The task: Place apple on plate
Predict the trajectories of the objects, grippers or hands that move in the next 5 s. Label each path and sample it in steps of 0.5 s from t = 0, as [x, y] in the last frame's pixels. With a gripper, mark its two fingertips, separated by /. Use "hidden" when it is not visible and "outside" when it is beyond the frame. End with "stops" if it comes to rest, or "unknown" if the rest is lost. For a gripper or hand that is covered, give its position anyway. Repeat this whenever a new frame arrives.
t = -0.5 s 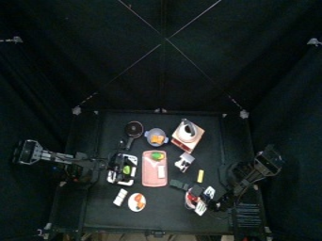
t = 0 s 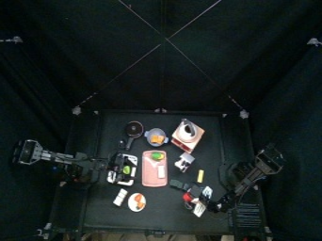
red apple: [189, 197] [176, 191] [163, 184] [149, 178] stops
right gripper: [187, 202]/[191, 194] [174, 195]/[178, 187] [161, 189]/[165, 181] [148, 183]/[151, 174] [147, 182]/[151, 174] [147, 182]/[150, 174] [146, 181]/[150, 173] [146, 181]/[150, 173] [146, 182]/[150, 172] stops

